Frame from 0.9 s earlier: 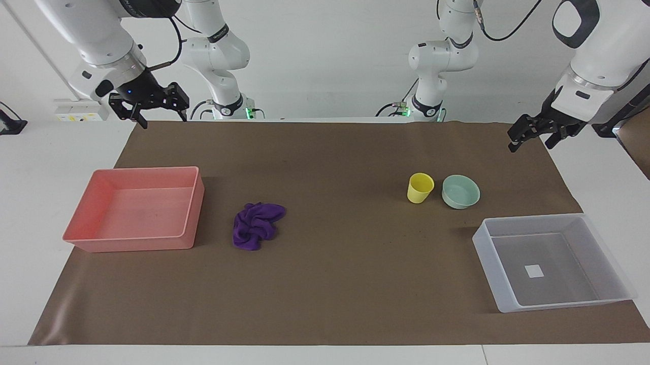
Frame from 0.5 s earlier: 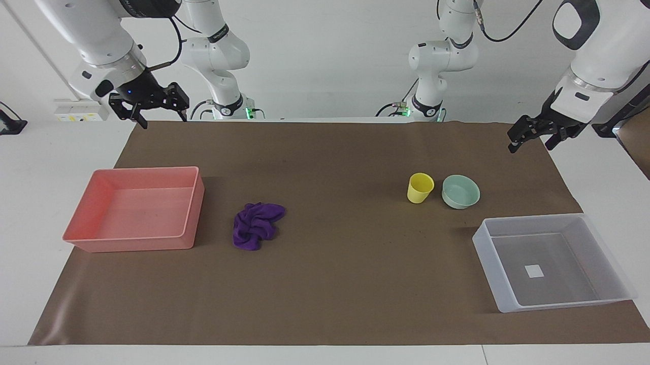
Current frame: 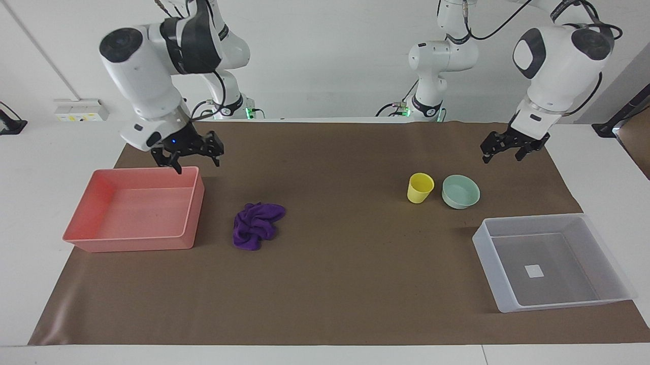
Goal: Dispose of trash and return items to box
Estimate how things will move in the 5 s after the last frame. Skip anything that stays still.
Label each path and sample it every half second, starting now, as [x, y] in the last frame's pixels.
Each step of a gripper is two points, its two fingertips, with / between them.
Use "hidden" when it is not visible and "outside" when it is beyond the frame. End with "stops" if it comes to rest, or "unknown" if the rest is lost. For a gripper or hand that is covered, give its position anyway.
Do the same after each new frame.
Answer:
purple cloth: [257, 225] [257, 225] [254, 226] [231, 212] [185, 179] [142, 175] [159, 201] [164, 208] stops
pale green bowl: [461, 192] [461, 192] [461, 191] [455, 182] [466, 169] [519, 202] [527, 255] [524, 262] stops
robot's left gripper: [490, 161]/[520, 158] [460, 175]/[486, 173] [459, 185]/[474, 184] [467, 185]/[468, 185] [482, 167]/[483, 167] [539, 198]/[540, 198] [543, 251]/[544, 250] [543, 255]/[560, 249] [479, 194]/[507, 188] [423, 185]/[444, 180] [432, 184]/[434, 184]
robot's right gripper: [179, 169]/[214, 163] [222, 220]/[251, 214] [237, 227]/[250, 224] [223, 206]/[228, 205] [172, 167]/[177, 166] [127, 165]/[132, 165] [148, 193]/[151, 193] [138, 198]/[157, 194] [144, 187]/[176, 184] [162, 161]/[197, 159] [142, 132]/[178, 131]

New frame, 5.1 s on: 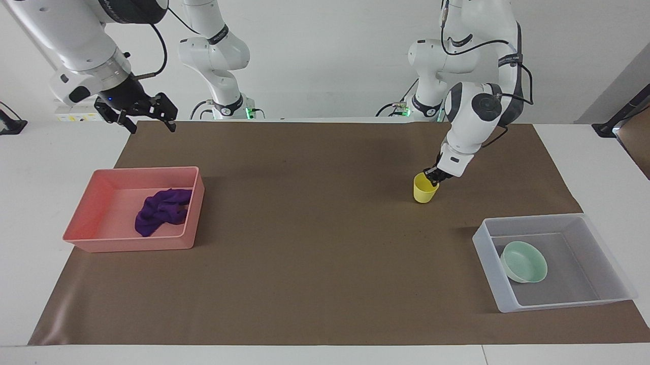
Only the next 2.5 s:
yellow cup: [425, 188] [479, 205] [534, 248] [526, 256] stops
robot's left gripper: [434, 185]/[435, 185] [491, 199]/[492, 199] [541, 240]/[541, 239] [530, 252]/[538, 243] [516, 215]/[536, 201] [501, 154]/[531, 147]
robot's right gripper: [135, 130]/[171, 129] [128, 131]/[164, 129] [141, 132]/[178, 129] [150, 136]/[186, 133] stops

